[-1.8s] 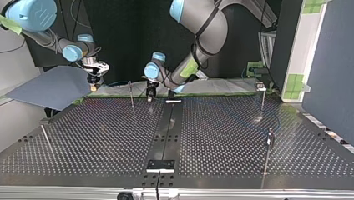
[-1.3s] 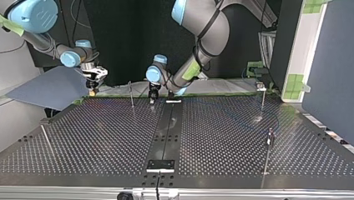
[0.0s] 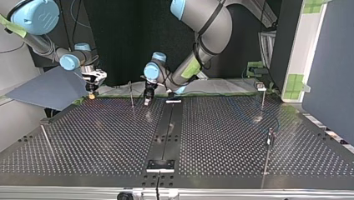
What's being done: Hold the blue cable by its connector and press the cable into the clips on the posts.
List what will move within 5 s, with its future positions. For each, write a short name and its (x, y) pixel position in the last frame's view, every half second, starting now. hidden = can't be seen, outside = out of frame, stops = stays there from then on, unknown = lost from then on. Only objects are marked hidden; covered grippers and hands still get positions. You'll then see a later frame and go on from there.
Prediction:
robot's left gripper: (147, 102) (152, 96) (141, 87) (134, 76) (133, 76) (134, 75) (132, 75) (133, 74) (133, 71) (135, 74) (136, 79)

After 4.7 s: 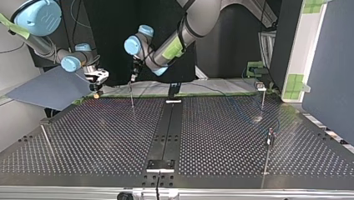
robot's left gripper: (135, 78) (137, 79) (139, 77) (141, 79) (144, 84) (147, 81) (147, 77) (145, 74) (154, 68) (161, 64) (172, 56)

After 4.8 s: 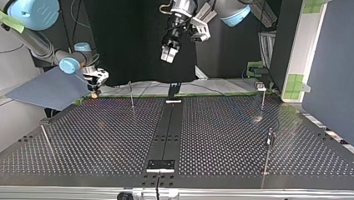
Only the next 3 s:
robot's left gripper: (167, 60) (180, 49) (188, 43) stops
robot's right gripper: (97, 94) (93, 96) (91, 100) stops

